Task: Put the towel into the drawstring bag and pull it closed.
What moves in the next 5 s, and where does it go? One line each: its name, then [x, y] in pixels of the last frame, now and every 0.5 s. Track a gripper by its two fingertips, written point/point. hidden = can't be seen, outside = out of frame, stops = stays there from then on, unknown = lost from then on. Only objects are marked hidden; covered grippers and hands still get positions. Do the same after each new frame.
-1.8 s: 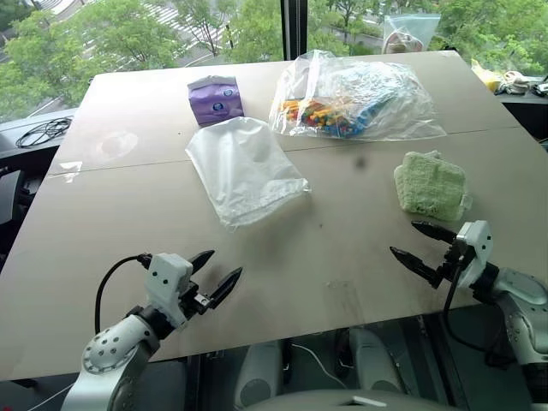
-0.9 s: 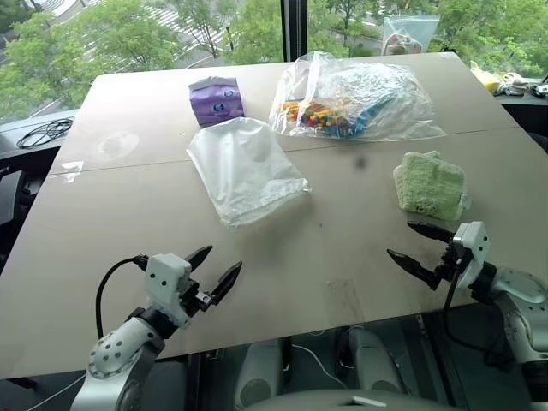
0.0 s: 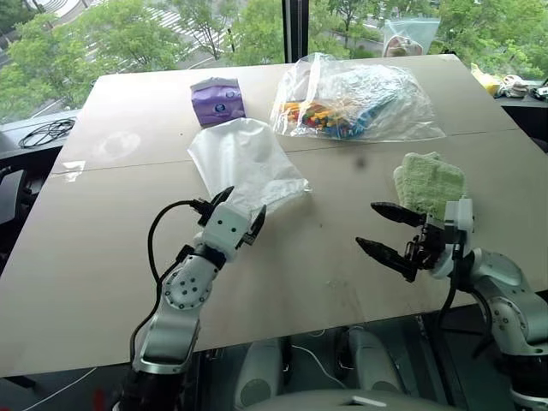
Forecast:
green towel: [432, 186] [432, 186] [432, 186] [432, 186] [430, 185] [428, 184] [429, 184] [430, 183] [432, 180] [433, 181] [403, 176]
white drawstring bag: [245, 170] [246, 169] [251, 168] [248, 165] [232, 159] [225, 159] [227, 160] [228, 161] [230, 162] [223, 159] [221, 158]
left gripper: [234, 186]/[265, 205] [236, 198]/[265, 218] [237, 191]/[250, 200] [232, 180]/[235, 182] [215, 162]/[218, 163] [214, 158]/[217, 159] [223, 164]/[226, 165] [232, 171]/[234, 172] [238, 176]/[241, 177] [227, 166]/[230, 168] [224, 160]/[226, 161]
right gripper: [371, 205]/[355, 238] [377, 203]/[360, 235] [378, 200]/[360, 232] [392, 189]/[368, 216] [422, 174]/[392, 191] [438, 172]/[410, 183] [438, 175]/[411, 187] [437, 176]/[413, 188] [432, 179]/[424, 186] [431, 184]/[425, 189] [407, 179]/[406, 184]

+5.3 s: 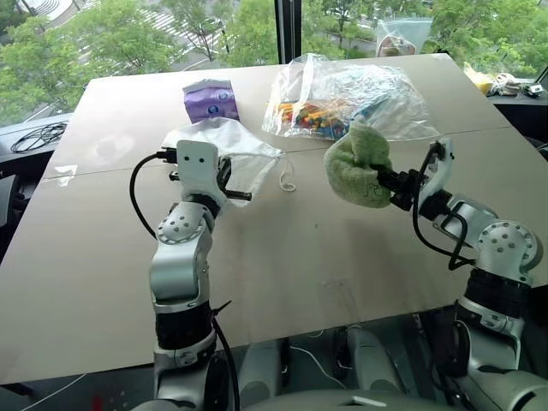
green towel: [358, 166] [319, 223] [296, 211] [292, 217] [286, 212] [304, 175] [322, 141] [333, 130] [340, 147] [335, 178] [326, 180]
white drawstring bag: [223, 158] [251, 158] [260, 152] [254, 143] [258, 114] [258, 83] [257, 69] [270, 62] [284, 83] [290, 127] [279, 141]
left gripper: [228, 158]/[230, 159] [241, 152]/[243, 155] [259, 160]/[260, 163] [275, 168]/[276, 171] [287, 173]/[289, 176] [301, 169]/[303, 171] [310, 150]/[313, 152] [321, 139]/[324, 142] [328, 153]/[330, 155] [321, 173]/[324, 176] [316, 173]/[318, 176]
right gripper: [373, 167]/[375, 174] [330, 218]/[328, 223] [310, 209]/[308, 213] [302, 208]/[300, 212] [290, 195]/[289, 200] [305, 162]/[302, 166] [323, 130]/[320, 134] [334, 119]/[331, 123] [343, 134]/[340, 139] [339, 159]/[337, 163] [329, 158]/[327, 163]

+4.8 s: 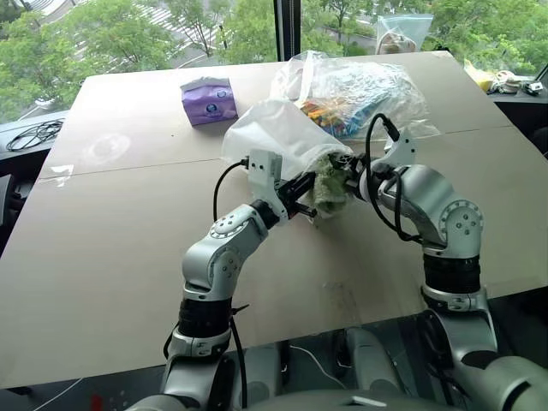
green towel: [330, 184] [321, 173] [313, 162] [312, 145] [325, 125] [327, 147] [320, 162] [314, 174] [308, 172] [296, 141] [295, 129]
white drawstring bag: [284, 144] [270, 137] [256, 131] [252, 116] [265, 104] [283, 131] [290, 146] [296, 157] [291, 150] [281, 115] [298, 126]
left gripper: [313, 172]/[316, 176] [319, 174]/[321, 178] [324, 176]/[326, 179] [333, 178]/[335, 182] [337, 179]/[338, 182] [325, 166]/[326, 169] [313, 150]/[314, 153] [304, 137]/[305, 140] [311, 145]/[312, 148] [323, 157]/[324, 160] [325, 154]/[326, 157]
right gripper: [331, 157]/[330, 162] [325, 160]/[323, 165] [320, 164]/[316, 169] [316, 159]/[313, 163] [322, 135]/[317, 139] [327, 153]/[322, 160] [342, 173]/[331, 187] [348, 192]/[331, 212] [327, 186]/[317, 195] [311, 158]/[307, 163] [314, 141]/[308, 148]

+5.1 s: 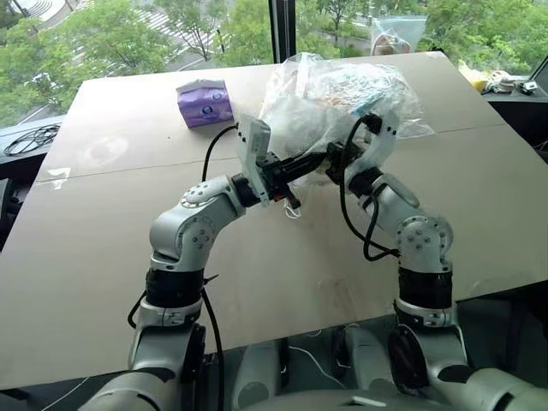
green towel: [295, 128] [298, 164] [297, 164] [293, 166] [290, 168] [291, 169] [296, 168] [302, 166] [306, 167] [306, 163] [305, 159]
white drawstring bag: [303, 131] [289, 161] [289, 160] [280, 159] [274, 158] [275, 158] [284, 159] [294, 157] [301, 158] stops
left gripper: [325, 152]/[326, 156] [308, 140]/[309, 142] [306, 137]/[307, 140] [305, 149]/[305, 152] [305, 156]/[306, 159] [306, 158]/[307, 161] [304, 155]/[308, 160] [299, 151]/[309, 159] [283, 157]/[298, 169] [268, 168]/[281, 181] [285, 198]/[297, 211]
right gripper: [315, 139]/[309, 146] [351, 174]/[331, 182] [338, 170]/[320, 186] [330, 177]/[313, 192] [325, 186]/[316, 195] [329, 179]/[326, 183] [359, 155]/[357, 157] [392, 121]/[390, 123] [414, 98]/[412, 100] [411, 99]/[408, 101] [415, 96]/[412, 98]

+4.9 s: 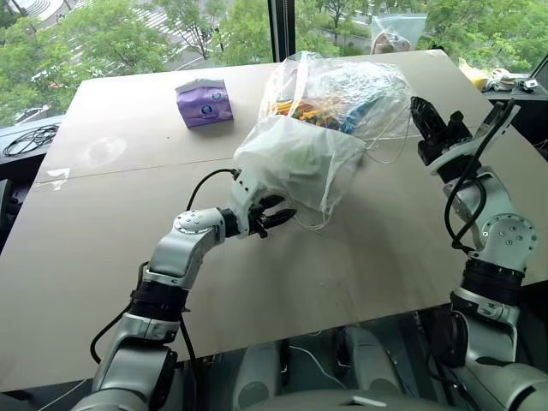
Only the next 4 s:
green towel: [303, 159] [311, 159] [313, 160] [313, 160] [290, 122] [286, 122] [288, 134] [296, 151] [301, 169]
white drawstring bag: [301, 159] [309, 161] [311, 161] [311, 160] [286, 121] [283, 119] [287, 130] [294, 146] [295, 164]
left gripper: [285, 198]/[297, 211] [286, 199]/[298, 212] [292, 205]/[295, 209] [271, 173]/[274, 176] [136, 92]/[141, 93] [88, 92]/[92, 92] [63, 118]/[68, 117] [97, 133]/[101, 133] [166, 197]/[190, 207]
right gripper: [414, 97]/[411, 98] [419, 95]/[416, 98] [419, 96]/[416, 98] [411, 119]/[408, 122] [431, 80]/[428, 83] [465, 69]/[461, 72] [500, 77]/[495, 79] [487, 116]/[482, 119] [426, 169]/[408, 188]

